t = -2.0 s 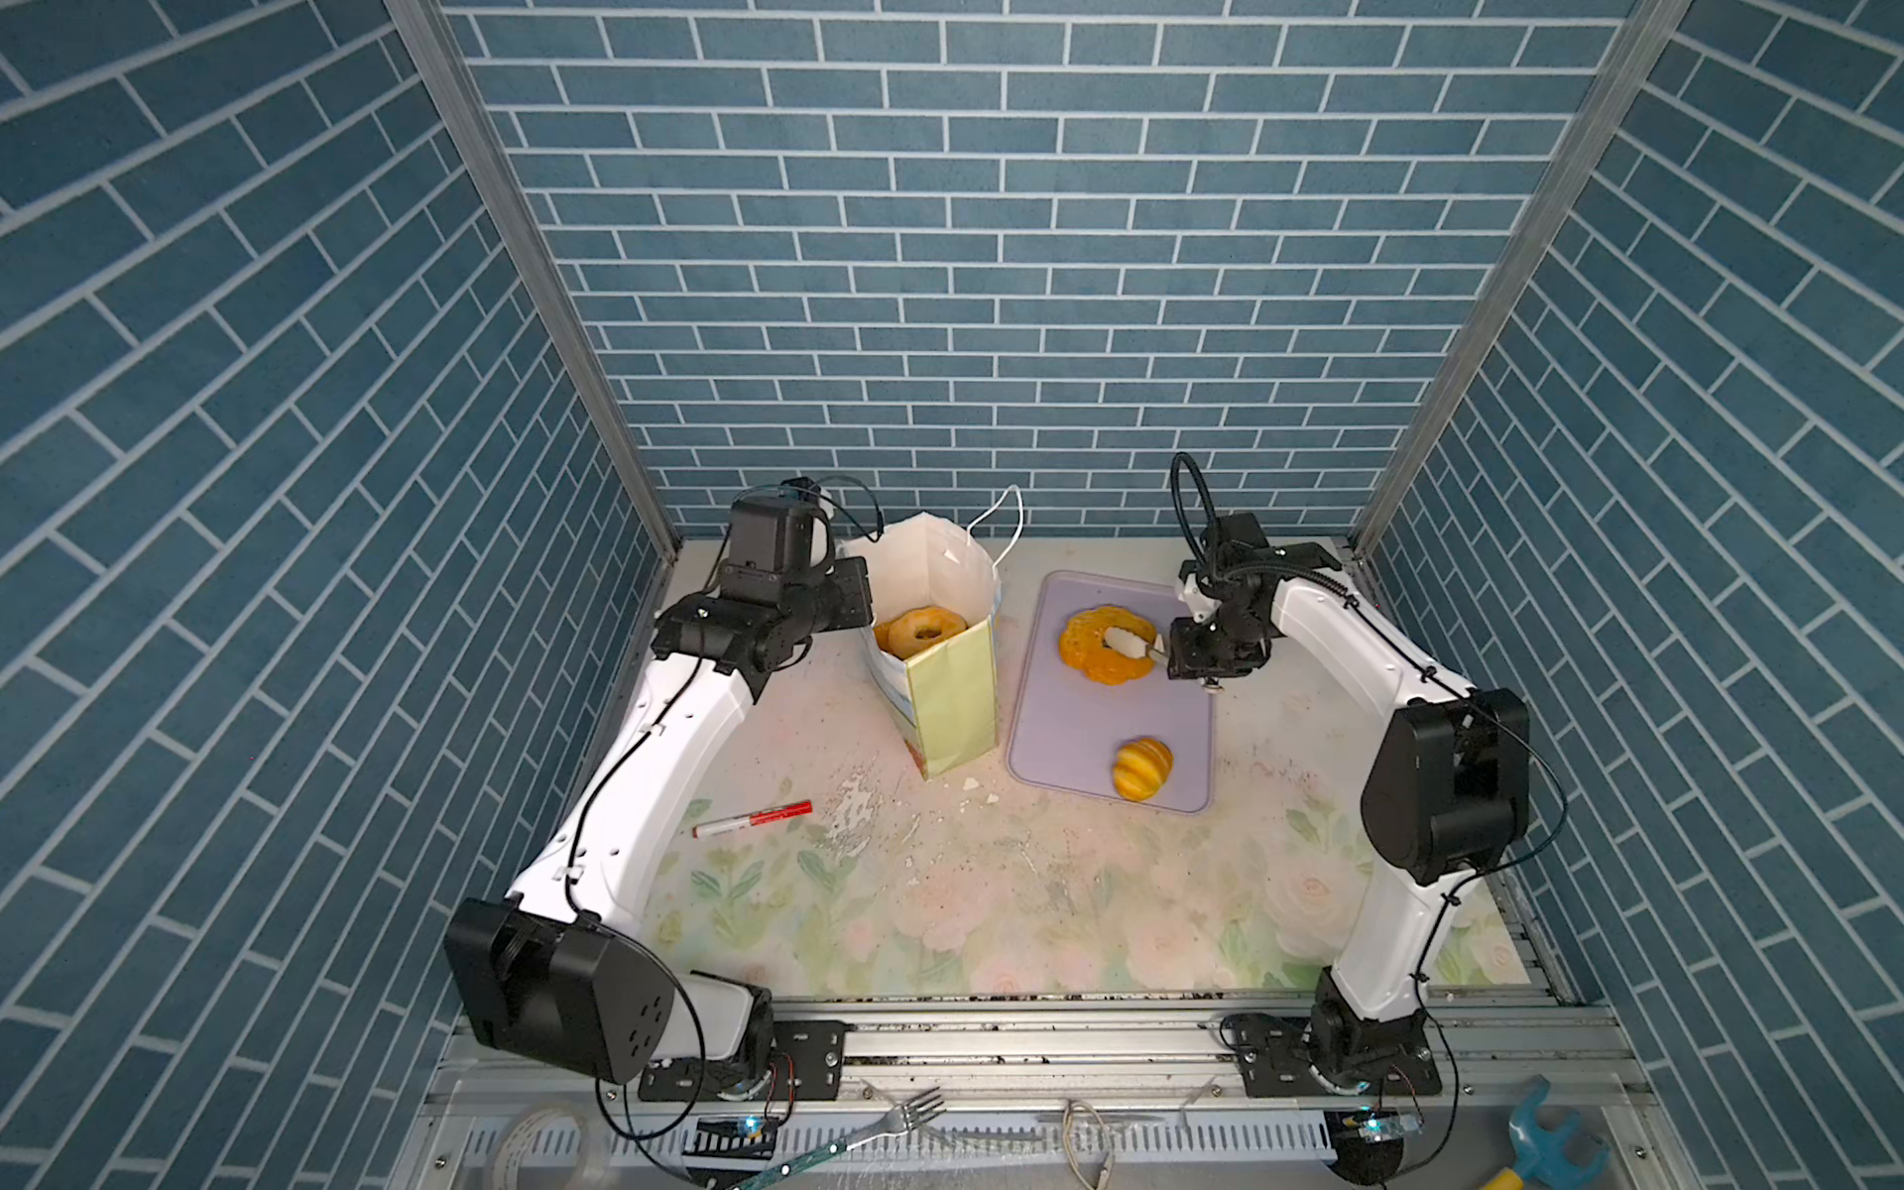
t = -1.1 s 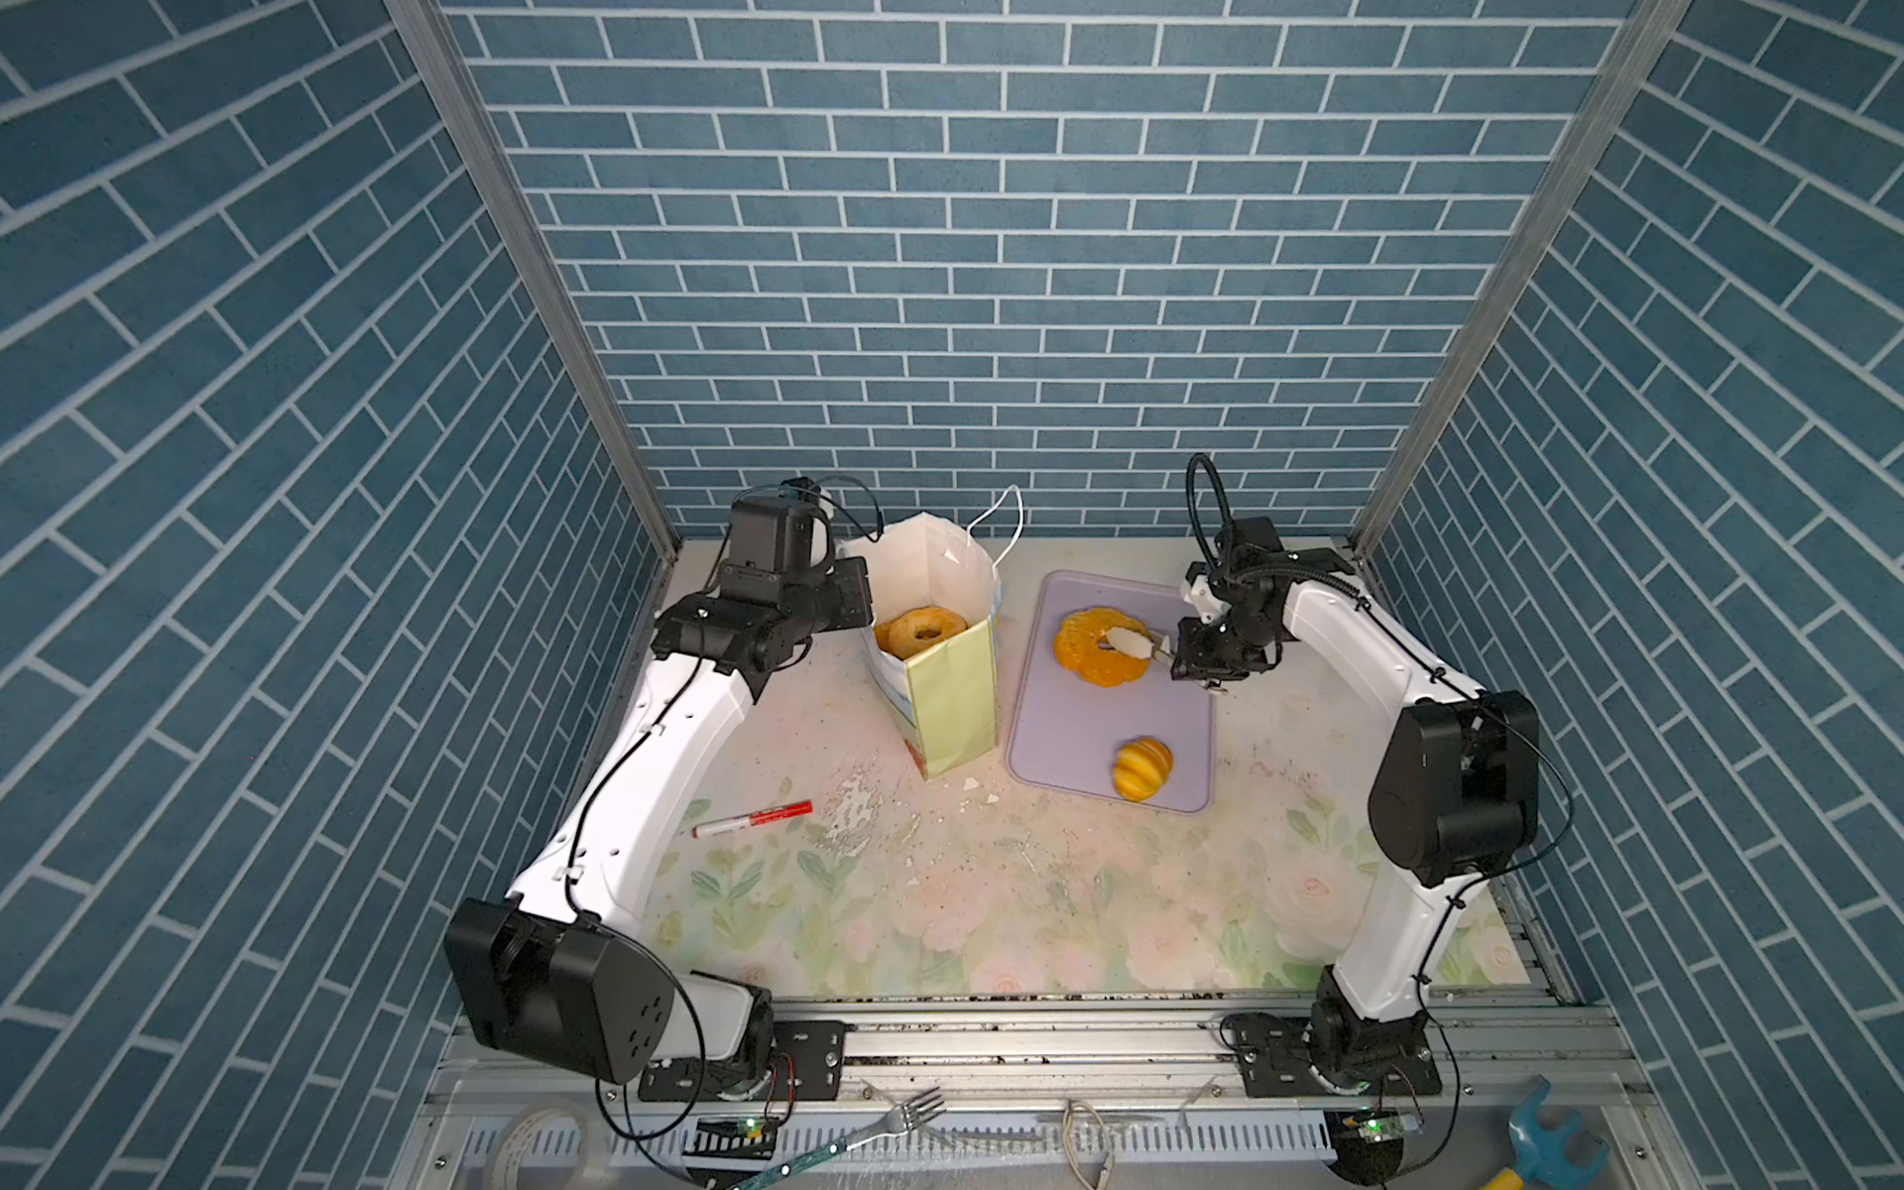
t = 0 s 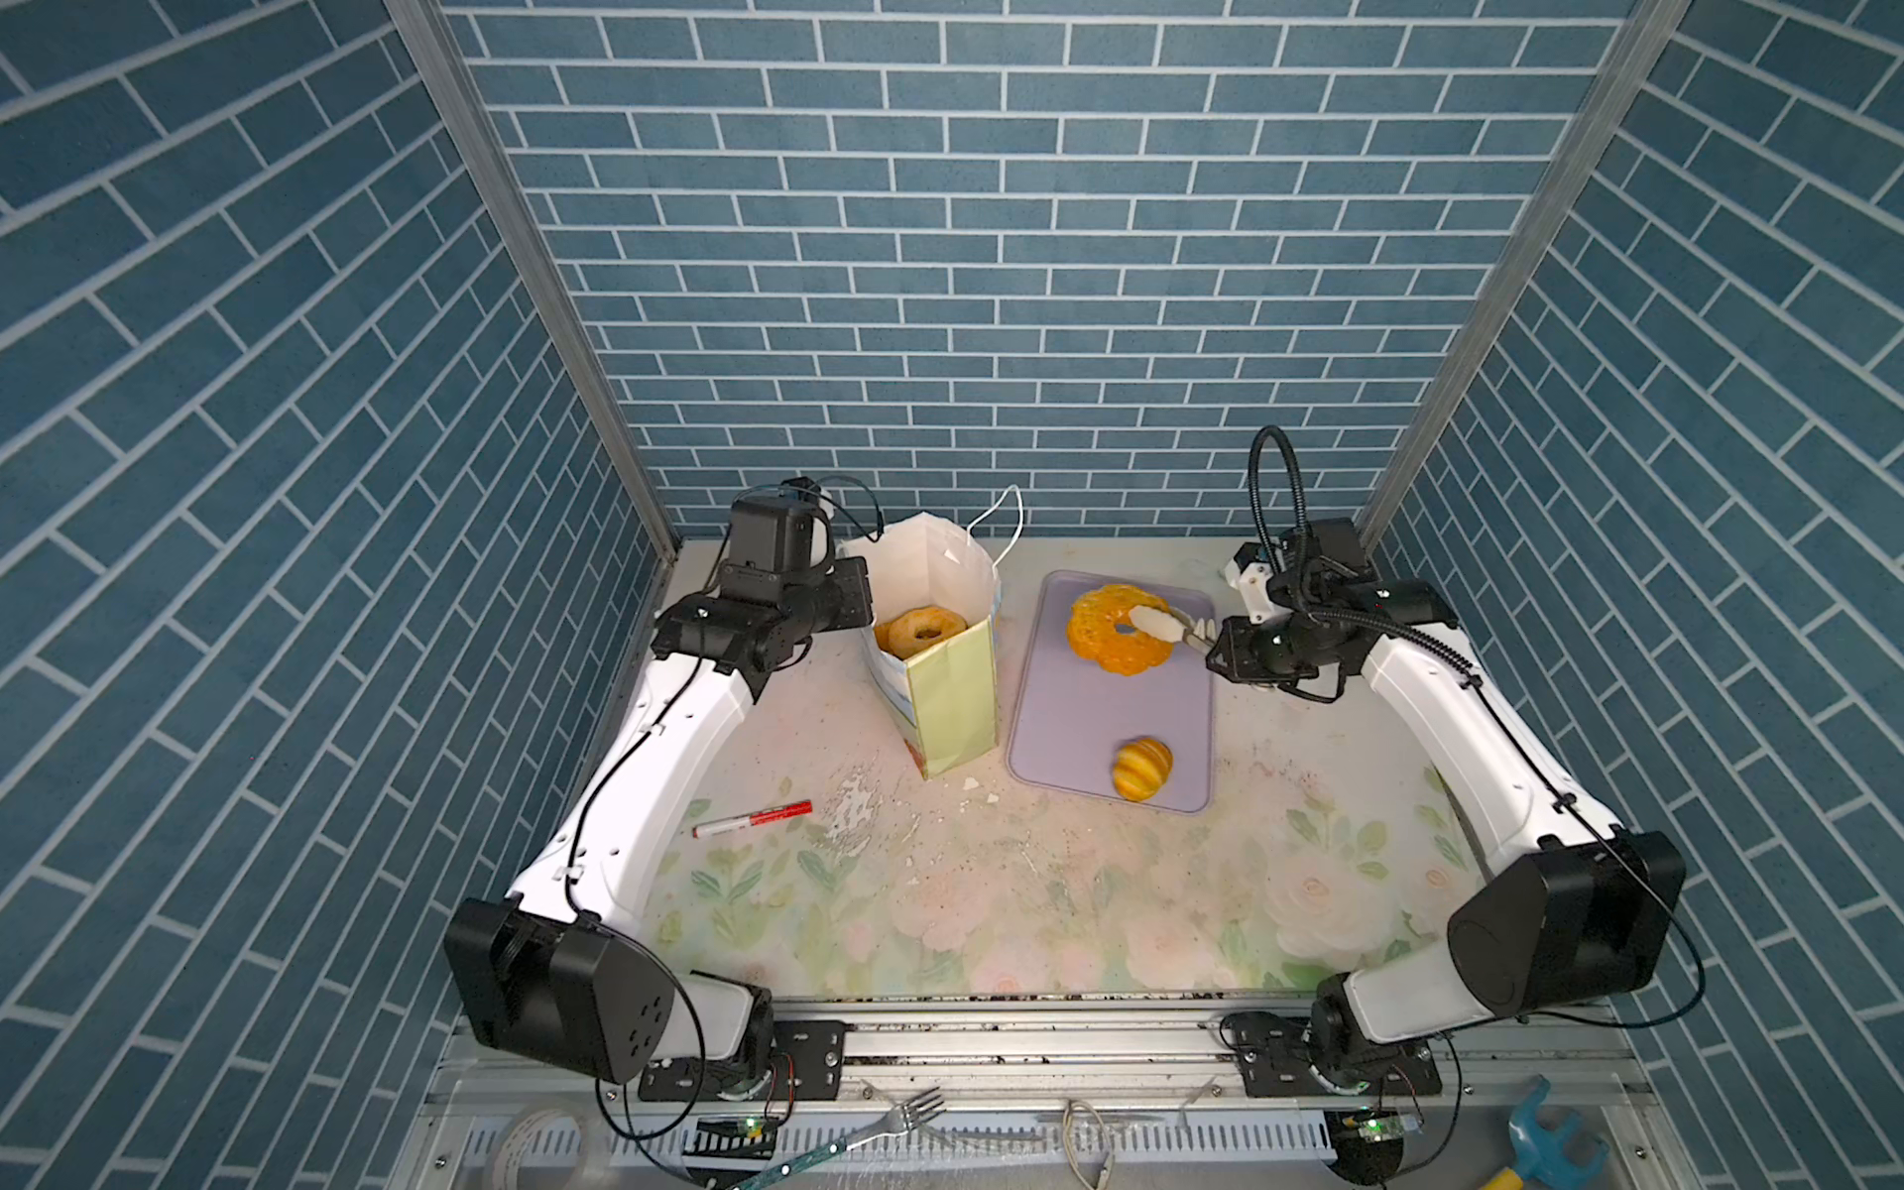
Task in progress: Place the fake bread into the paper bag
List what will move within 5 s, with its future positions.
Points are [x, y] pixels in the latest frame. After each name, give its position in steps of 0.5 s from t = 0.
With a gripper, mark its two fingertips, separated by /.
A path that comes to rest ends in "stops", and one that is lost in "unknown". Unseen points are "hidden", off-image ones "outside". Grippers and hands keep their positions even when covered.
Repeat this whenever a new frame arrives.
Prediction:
large orange ring bread: [1122, 628] [1134, 586] [1116, 508] [1023, 483] [965, 547] [932, 585] [931, 619] stops
white-tipped tongs: [1196, 634] [1222, 609] [1223, 544] [1146, 516] [1060, 549] [1010, 573] [1020, 555] [1090, 528] [1226, 616] [1211, 699] [1184, 759]
robot's right gripper: [1211, 662]/[1228, 662] [1234, 648]/[1252, 647] [1255, 564]/[1274, 562] [1150, 544]/[1166, 536] [1064, 588]/[1080, 576] [1041, 600]/[1055, 587] [1040, 585]/[1062, 564] [1100, 557]/[1125, 539] [1237, 645]/[1266, 639] [1228, 721]/[1257, 716] [1207, 773]/[1236, 766]

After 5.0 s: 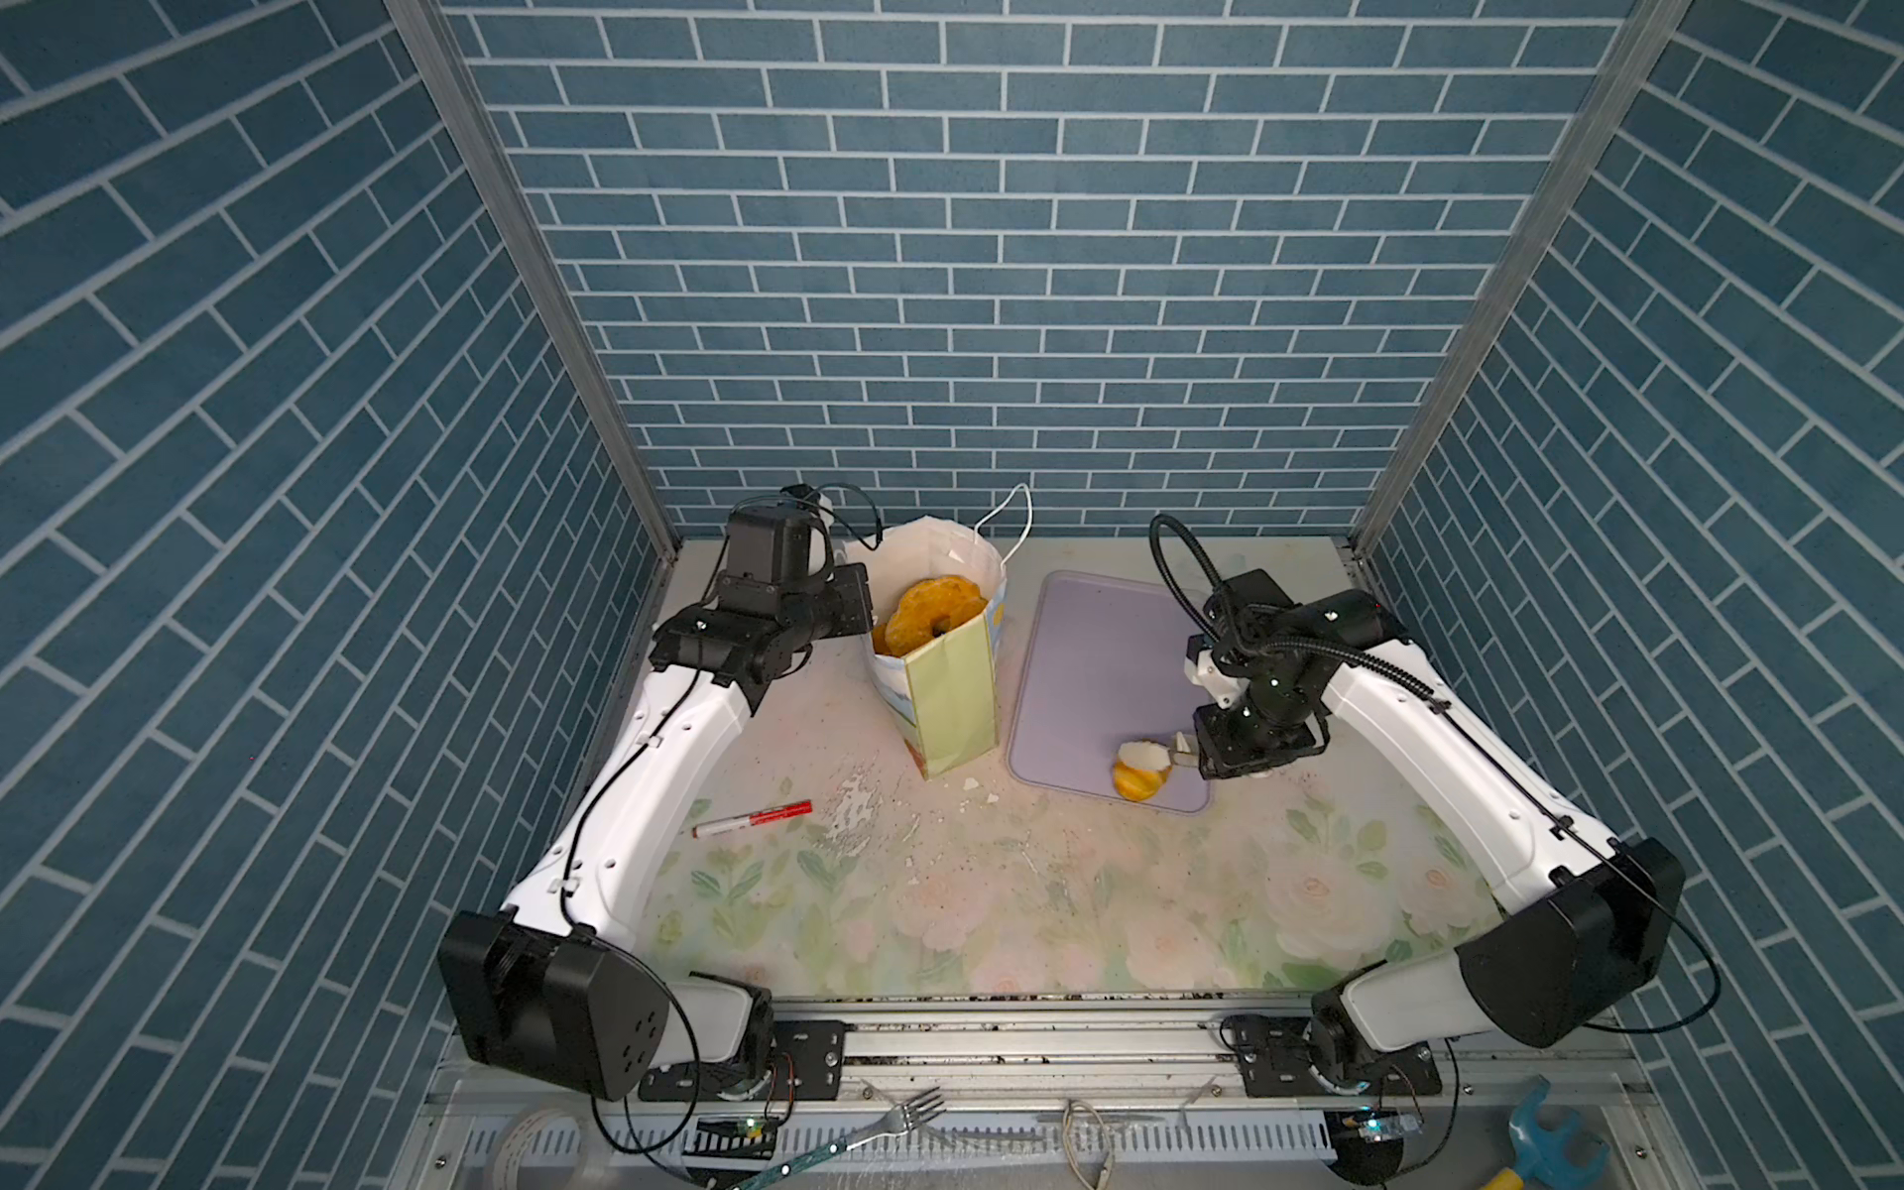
small striped yellow bun: [1142, 768] [1127, 753] [1110, 732] [1107, 727] [1105, 711] [1126, 681] [1135, 571] [1025, 502] [919, 551] [919, 589] [919, 602]
white-tipped tongs: [1184, 759] [1163, 753] [1145, 735] [1141, 732] [1138, 720] [1162, 693] [1183, 597] [1086, 537] [986, 562] [989, 562] [1130, 534]
robot's left gripper: [861, 588]/[861, 588] [859, 589]/[859, 589] [857, 589]/[857, 589] [857, 589]/[857, 589] [857, 589]/[857, 589] [857, 589]/[857, 589] [856, 589]/[856, 589] [855, 589]/[855, 589] [851, 589]/[851, 589] [831, 590]/[859, 587] [760, 566]/[805, 556]
robot's right gripper: [1207, 773]/[1236, 766] [1180, 773]/[1207, 766] [1168, 757]/[1198, 748] [1151, 751]/[1181, 742] [1149, 744]/[1173, 736] [1173, 721]/[1195, 713] [1206, 637]/[1229, 629] [1101, 550]/[1120, 535] [1015, 610]/[1032, 587] [1013, 613]/[1036, 583] [1119, 539]/[1152, 517]

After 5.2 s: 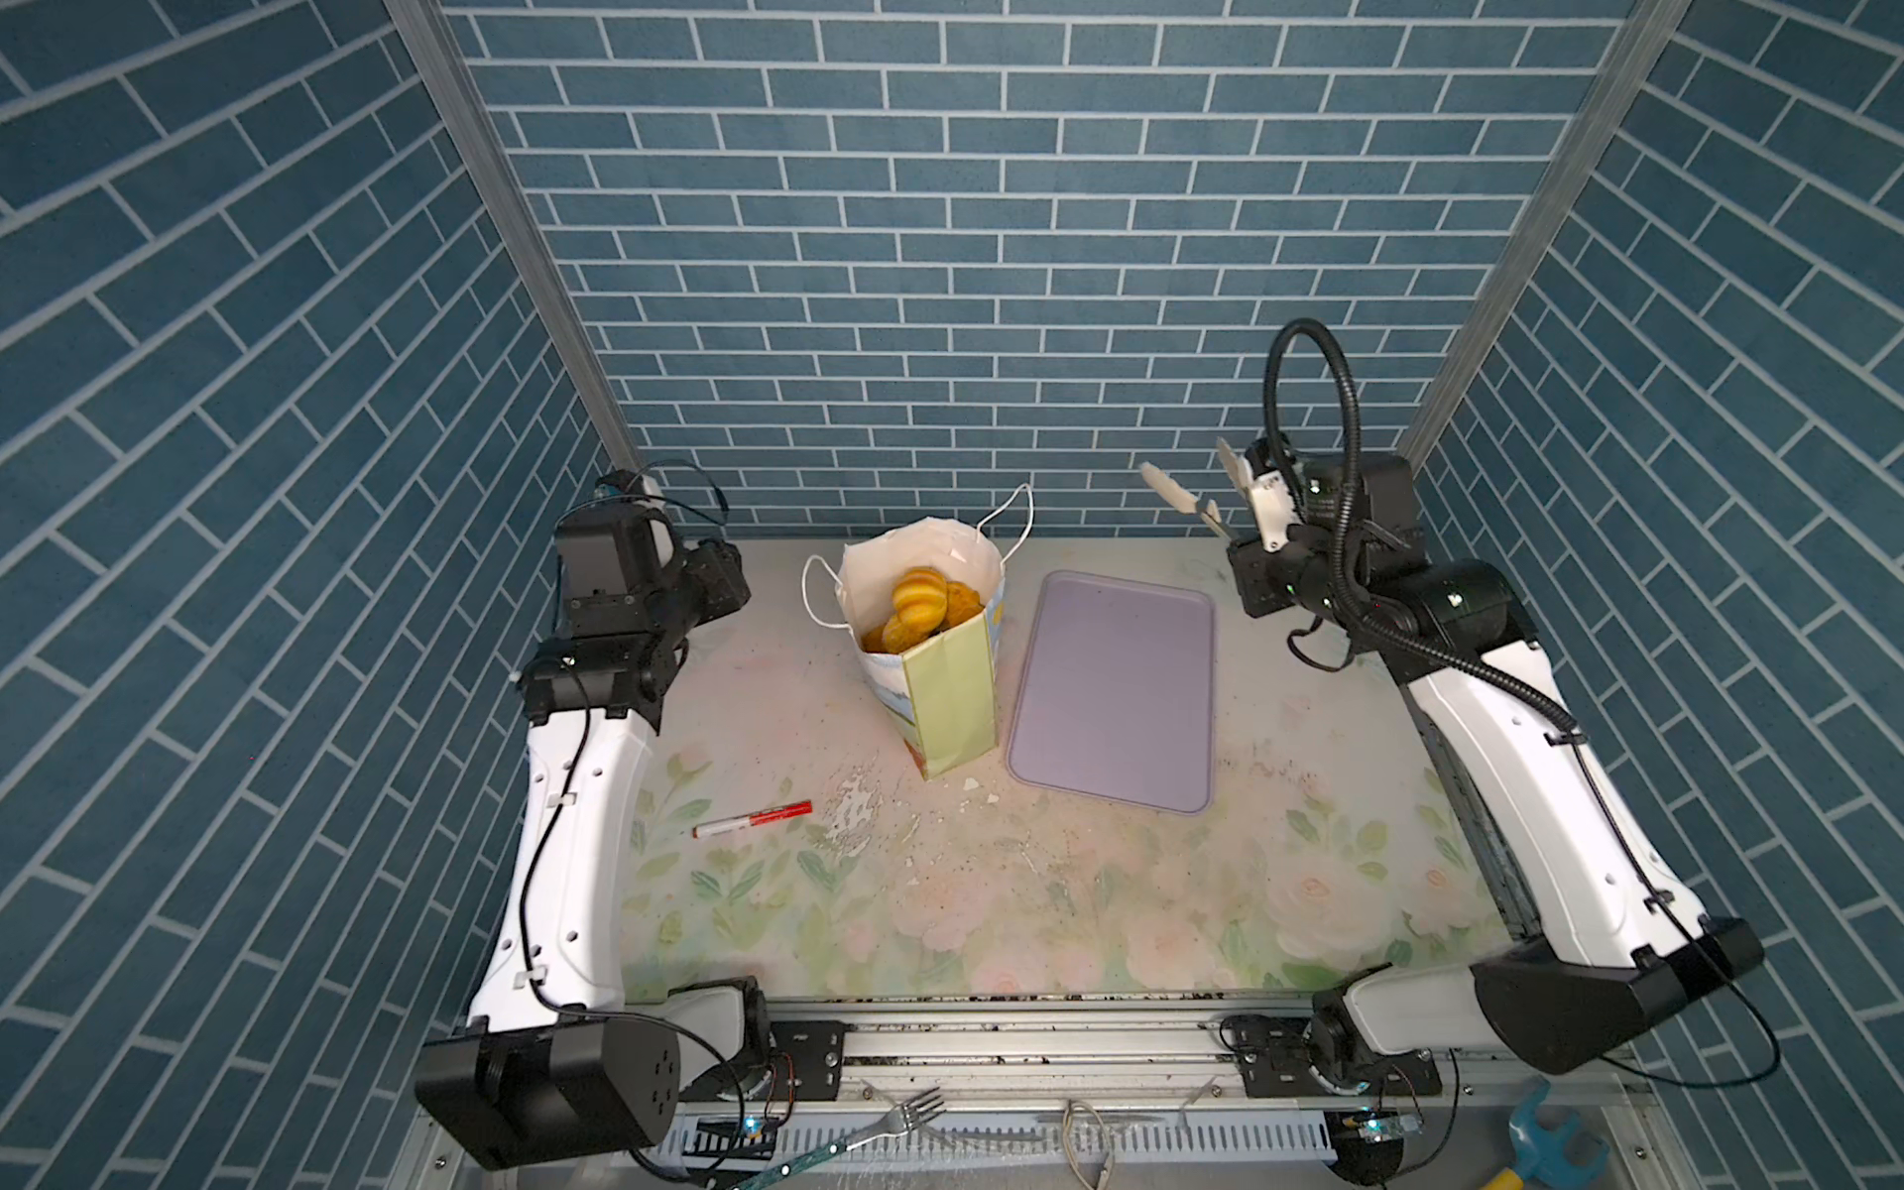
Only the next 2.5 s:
white-tipped tongs: [1223, 515] [1287, 640] [1275, 711] [1264, 729] stops
robot's left gripper: [695, 569]/[739, 552] [689, 615]/[729, 595] [696, 621]/[736, 602] [708, 681]/[748, 665] [736, 709]/[783, 704] [729, 703]/[803, 697]
robot's right gripper: [1229, 552]/[1267, 538] [1296, 693]/[1330, 695] [1276, 742]/[1312, 747] [1265, 750]/[1339, 762] [1260, 731]/[1332, 739] [1257, 703]/[1329, 710]

